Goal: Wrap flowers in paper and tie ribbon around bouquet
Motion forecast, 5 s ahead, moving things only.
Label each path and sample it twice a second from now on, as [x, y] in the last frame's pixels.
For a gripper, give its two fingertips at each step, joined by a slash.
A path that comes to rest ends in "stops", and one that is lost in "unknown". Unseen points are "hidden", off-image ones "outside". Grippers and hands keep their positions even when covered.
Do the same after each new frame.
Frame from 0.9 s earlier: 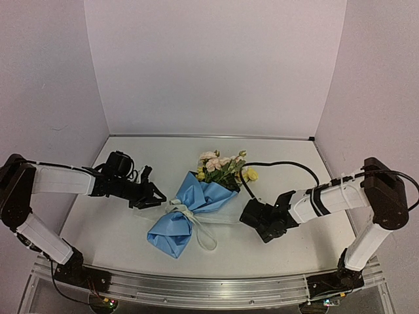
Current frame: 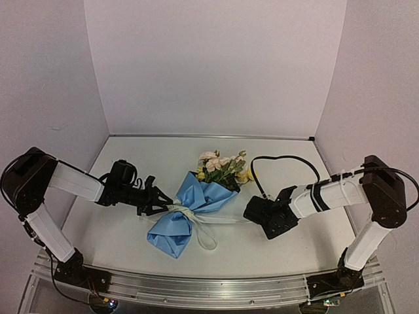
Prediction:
bouquet in blue paper: [200, 200] [200, 198] [199, 196] [204, 197] [210, 199] stops
cream printed ribbon: [194, 219] [194, 217] [193, 214] [198, 216] [204, 219] [203, 218] [200, 216] [199, 214] [201, 212] [202, 209] [205, 212]
left gripper: [174, 202]/[168, 209] [166, 199]/[163, 204] [159, 196]/[158, 199] [168, 204]/[166, 207] [180, 215]/[178, 218] [176, 209]/[174, 212] [167, 201]/[165, 204] [159, 201]/[157, 204] [152, 204]/[150, 207] [148, 200]/[147, 203] [148, 204]/[146, 207]
right gripper: [256, 220]/[257, 223] [254, 216]/[258, 225] [252, 211]/[259, 227] [246, 219]/[252, 238] [237, 230]/[242, 250] [232, 232]/[237, 250] [232, 230]/[236, 243] [244, 223]/[246, 228] [254, 217]/[255, 221] [263, 212]/[263, 215] [268, 214]/[268, 216]

